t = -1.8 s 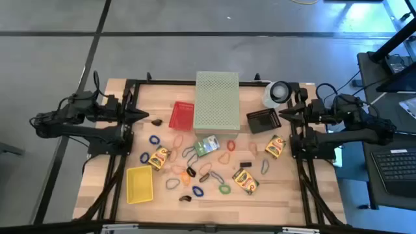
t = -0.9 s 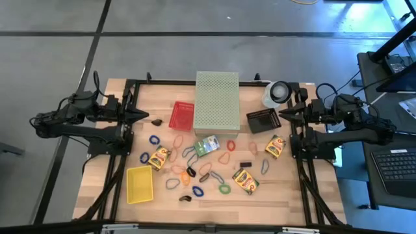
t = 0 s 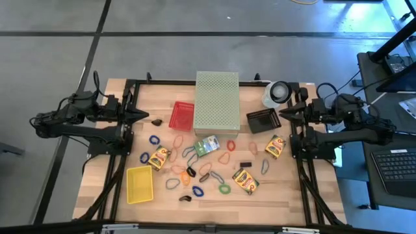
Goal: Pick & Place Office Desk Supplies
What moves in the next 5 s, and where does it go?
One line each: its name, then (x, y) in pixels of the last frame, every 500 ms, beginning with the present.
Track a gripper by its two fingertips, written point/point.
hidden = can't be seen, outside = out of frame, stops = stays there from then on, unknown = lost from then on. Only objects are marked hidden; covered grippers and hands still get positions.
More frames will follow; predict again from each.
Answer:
robot's left gripper: (153, 114)/(153, 114) (153, 114)/(153, 114) (151, 111)/(151, 112) (143, 100)/(143, 100) (146, 84)/(146, 84) (150, 84)/(150, 84) (160, 92)/(161, 94) (159, 92)/(161, 95) (157, 97)/(159, 100) (158, 105)/(159, 108) (158, 105)/(159, 108)
robot's right gripper: (280, 114)/(279, 111) (280, 113)/(279, 110) (282, 104)/(282, 102) (280, 104)/(279, 102) (277, 103)/(277, 101) (277, 102)/(277, 100) (270, 111)/(270, 110) (261, 134)/(262, 131) (253, 147)/(255, 144) (253, 155)/(255, 153) (251, 156)/(255, 153)

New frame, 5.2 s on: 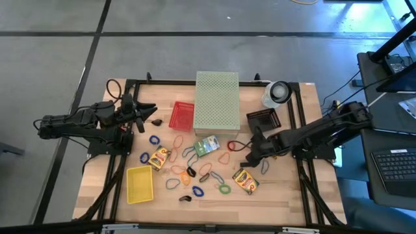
robot's right gripper: (252, 156)/(256, 153) (252, 155)/(255, 152) (254, 153)/(254, 153) (248, 158)/(248, 158) (244, 155)/(244, 155) (264, 126)/(264, 126) (266, 119)/(266, 119) (261, 118)/(261, 118) (262, 122)/(262, 122) (261, 122)/(263, 120) (260, 122)/(266, 118)

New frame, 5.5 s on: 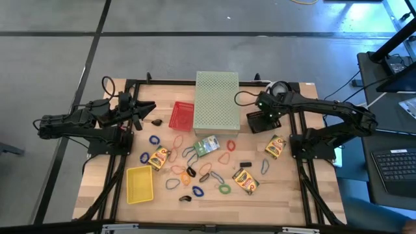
robot's left gripper: (157, 103)/(158, 105) (157, 103)/(158, 105) (157, 103)/(158, 105) (157, 103)/(158, 105) (160, 105)/(160, 108) (163, 110)/(164, 112) stops
robot's right gripper: (260, 124)/(266, 120) (261, 129)/(262, 125) (264, 147)/(264, 144) (269, 153)/(271, 151) (269, 159)/(271, 157) (267, 159)/(269, 157) (265, 157)/(268, 153) (267, 156)/(270, 153) (269, 153)/(270, 152) (264, 157)/(264, 156) (254, 158)/(254, 158)

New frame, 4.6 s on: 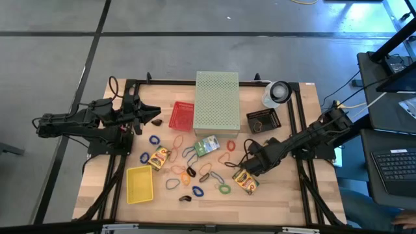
yellow crayon box: (271, 148) hidden hidden (238, 157) (231, 157) (228, 158) (227, 161) (218, 144) (198, 121) (178, 106) (182, 110)
robot's left gripper: (163, 109)/(164, 111) (165, 113)/(166, 116) (184, 120)/(184, 124) (211, 133)/(209, 138) (225, 145)/(221, 154) (228, 150)/(225, 157) (224, 159)/(223, 159) (217, 144)/(217, 145) (185, 108)/(185, 109) (175, 110)/(175, 110) (183, 111)/(184, 111)
robot's right gripper: (261, 157)/(261, 157) (253, 158)/(253, 158) (246, 157)/(246, 157) (238, 158)/(238, 158) (234, 158)/(234, 158) (232, 158)/(232, 158) (230, 158)/(230, 157) (229, 154)/(230, 146) (253, 128)/(254, 123) (257, 125)/(258, 123) (257, 126)/(258, 123)

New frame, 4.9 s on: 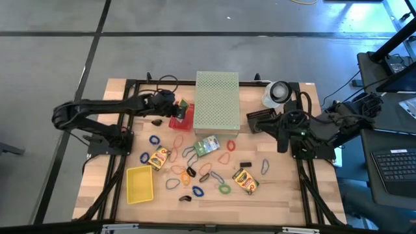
yellow crayon box: (181, 109) (183, 114) (182, 116) stops
robot's left gripper: (182, 110)/(182, 110) (183, 115)/(184, 115) (182, 116)/(186, 117) (182, 107)/(186, 108) (189, 107)/(188, 110) (194, 125)/(193, 131) (197, 133)/(197, 139) stops
robot's right gripper: (257, 125)/(258, 123) (258, 125)/(258, 123) (258, 125)/(258, 123) (258, 126)/(259, 124) (258, 153)/(259, 151) (255, 164)/(256, 160) (255, 166)/(257, 158) (250, 170)/(251, 163) (247, 170)/(248, 163) (246, 165)/(247, 162) (249, 164)/(249, 164)

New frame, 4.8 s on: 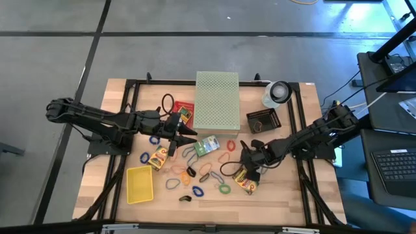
robot's left gripper: (198, 133)/(197, 139) (195, 131)/(194, 137) (187, 129)/(187, 135) (186, 130)/(186, 136) (186, 130)/(186, 136) (186, 130)/(186, 136) (186, 130)/(186, 136) (185, 134)/(185, 139) (182, 148)/(181, 155) (183, 161)/(182, 168) (182, 169)/(180, 176)
robot's right gripper: (247, 165)/(247, 165) (251, 156)/(252, 156) (258, 136)/(258, 136) (262, 126)/(262, 126) (260, 125)/(260, 125) (261, 124)/(262, 123) (259, 126)/(263, 124) (258, 124)/(265, 121) (257, 123)/(261, 120) (258, 113)/(260, 110) (258, 129)/(258, 126)

